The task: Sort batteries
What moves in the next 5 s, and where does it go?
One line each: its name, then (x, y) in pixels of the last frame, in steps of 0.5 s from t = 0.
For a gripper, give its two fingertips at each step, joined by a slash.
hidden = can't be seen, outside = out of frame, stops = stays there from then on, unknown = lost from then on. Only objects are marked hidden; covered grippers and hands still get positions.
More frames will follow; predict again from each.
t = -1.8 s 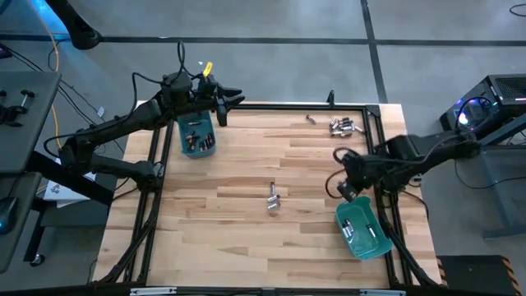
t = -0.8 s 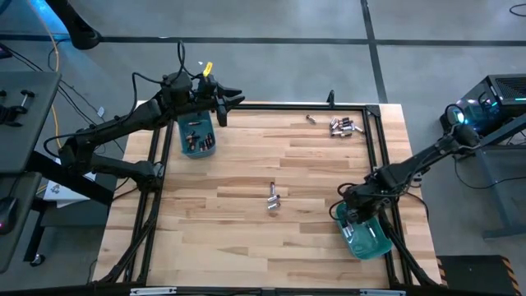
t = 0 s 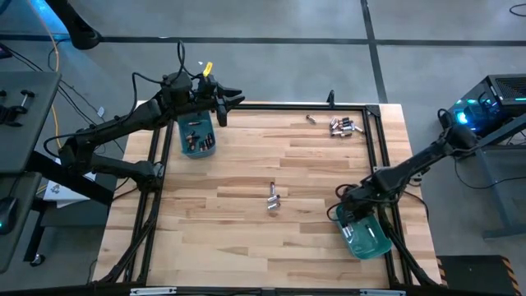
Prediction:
robot's left gripper: (242, 92)/(245, 97) (242, 92)/(245, 97) (242, 92)/(245, 97) (244, 98)/(246, 102) (244, 100)/(246, 104) (239, 104)/(241, 109) (239, 103)/(241, 107) (238, 97)/(241, 102) (238, 87)/(241, 92) stops
robot's right gripper: (355, 221)/(358, 219) (355, 224)/(363, 221) (322, 183)/(329, 180) (273, 166)/(280, 164) (264, 181)/(273, 178) (271, 189)/(278, 186) (277, 182)/(278, 182) (303, 184)/(304, 183) (351, 225)/(351, 225) (360, 224)/(361, 224) (355, 225)/(357, 224)

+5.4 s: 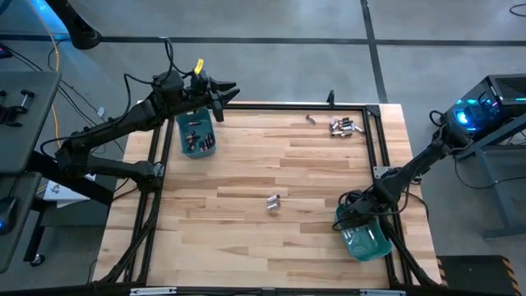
silver battery: (274, 198) (274, 198) (274, 198) (274, 198) (274, 198) (274, 198) (274, 198) (274, 199) (295, 192) (288, 183) (287, 180)
robot's left gripper: (237, 84)/(240, 90) (237, 84)/(240, 89) (239, 88)/(241, 93) (239, 104)/(241, 109) (242, 158)/(243, 164) (262, 190)/(263, 198) (269, 195)/(270, 203) (273, 199)/(273, 200) (291, 196)/(290, 197) (286, 187)/(285, 188) (285, 185)/(284, 186)
robot's right gripper: (354, 227)/(360, 225) (337, 208)/(342, 206) (285, 186)/(288, 180) (284, 207)/(285, 198) (302, 190)/(308, 181) (311, 200)/(317, 191) (309, 206)/(315, 197) (305, 211)/(311, 202) (306, 219)/(311, 212) (302, 194)/(310, 185) (284, 192)/(291, 182)

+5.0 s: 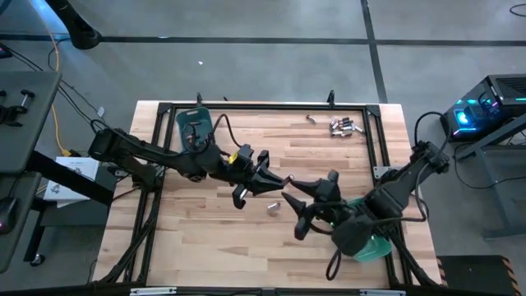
silver battery: (287, 180) (288, 179) (297, 178) hidden hidden hidden hidden (359, 224) hidden hidden hidden
robot's left gripper: (285, 185)/(284, 186) (285, 185)/(284, 187) (287, 182)/(285, 187) (288, 186)/(286, 194) (288, 185)/(286, 193) (288, 185)/(286, 193) (270, 194)/(270, 203) (268, 208)/(268, 217) (272, 204)/(272, 208) (275, 212)/(276, 216) (281, 197)/(284, 208)
robot's right gripper: (284, 192)/(291, 182) (280, 177)/(285, 172) (289, 179)/(290, 177) (336, 219)/(338, 218) (354, 228)/(356, 228) (352, 227)/(357, 225) (349, 218)/(355, 215) (322, 191)/(326, 186) (320, 193)/(324, 189) (312, 205)/(317, 200) (311, 206)/(316, 201)

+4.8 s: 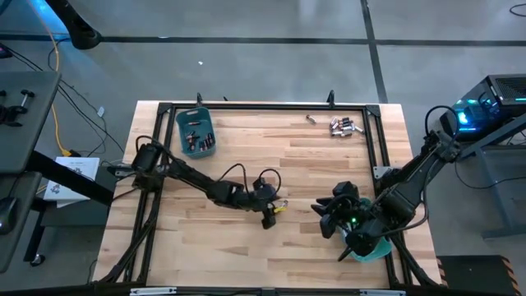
silver battery: (281, 204) (283, 206) (285, 206) (288, 201) (288, 199) (287, 199) (286, 201) (280, 210) (272, 224) stops
robot's left gripper: (280, 200)/(283, 210) (285, 202)/(287, 211) (278, 211)/(279, 212) (288, 203)/(288, 205) (287, 200)/(286, 202) (287, 201)/(286, 203) (286, 203)/(285, 205) (287, 200)/(285, 207) (262, 215)/(259, 222) (273, 226)/(263, 232) (272, 225)/(264, 228)
robot's right gripper: (312, 205)/(317, 201) (310, 207)/(315, 202) (307, 208)/(311, 203) (292, 221)/(294, 215) (284, 196)/(291, 181) (285, 210)/(290, 196) (285, 207)/(287, 201) (284, 201)/(284, 201) (289, 203)/(289, 202) (291, 209)/(292, 208) (292, 212)/(292, 211)

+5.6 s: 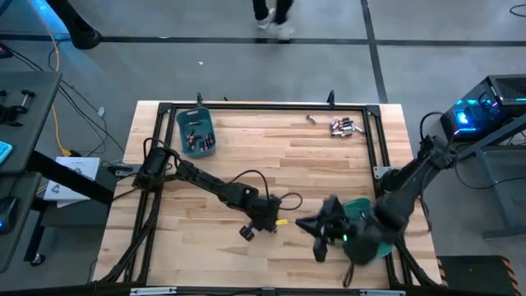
silver battery: (274, 228) (285, 221) (281, 209) (280, 204) (303, 198) hidden hidden hidden (352, 225) stops
robot's left gripper: (267, 226)/(265, 229) (281, 220)/(281, 222) (281, 208)/(280, 210) (279, 208)/(278, 210) (278, 201)/(275, 213) (259, 189)/(261, 202) (259, 189)/(261, 201) (259, 189)/(261, 201) (261, 181)/(264, 191) (261, 138)/(264, 146) (256, 130)/(258, 138)
robot's right gripper: (296, 223)/(297, 222) (298, 240)/(302, 232) (280, 215)/(284, 200) (272, 206)/(274, 198) (293, 196)/(294, 194) (346, 220)/(347, 219) (352, 226)/(353, 226) (352, 226)/(356, 224) (357, 226)/(362, 223) (339, 161)/(344, 158) (342, 145)/(346, 139)

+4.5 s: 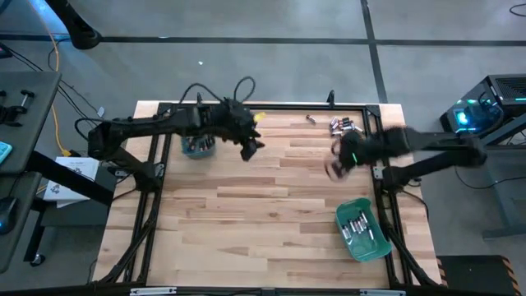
black and copper battery: (345, 134) hidden hidden hidden hidden (273, 117) (261, 97) (256, 91) (236, 100) hidden hidden
robot's left gripper: (261, 138)/(264, 146) (256, 130)/(258, 138) (259, 126)/(261, 133) (261, 123)/(263, 131) (251, 113)/(254, 121) (249, 102)/(249, 110) (258, 97)/(258, 106) (259, 100)/(259, 103) (247, 104)/(248, 106) (197, 136)/(199, 136) (195, 145)/(198, 146)
robot's right gripper: (339, 161)/(344, 158) (342, 145)/(346, 139) (347, 140)/(350, 131) (347, 141)/(348, 140) (321, 156)/(321, 156) (269, 97)/(269, 97) (261, 91)/(261, 91) (253, 97)/(253, 96) (257, 90)/(260, 86) (264, 84)/(267, 80) (277, 93)/(279, 87)

